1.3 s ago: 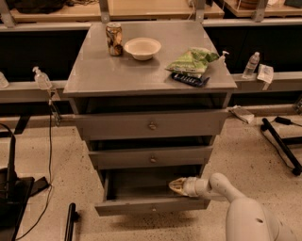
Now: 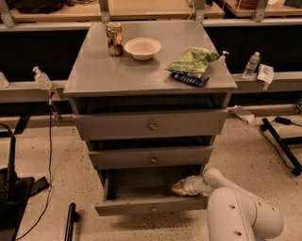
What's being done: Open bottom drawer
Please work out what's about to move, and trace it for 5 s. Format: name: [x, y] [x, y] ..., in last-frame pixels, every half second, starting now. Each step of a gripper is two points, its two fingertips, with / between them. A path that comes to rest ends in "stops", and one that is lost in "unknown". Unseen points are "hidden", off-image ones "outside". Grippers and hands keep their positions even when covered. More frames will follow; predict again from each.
gray wooden drawer: [152, 191] [153, 192] [153, 193] [153, 196] [153, 196] [153, 196] [153, 196] [153, 197] stops
robot gripper: [172, 187]/[172, 190] [172, 190]/[172, 193] [172, 193]/[173, 195] [170, 195]/[171, 197] [169, 190]/[169, 192] [168, 189]/[168, 191] [168, 193]/[168, 195] [169, 197]/[170, 200] [172, 201]/[173, 203] [171, 201]/[172, 203] [172, 195]/[172, 197]

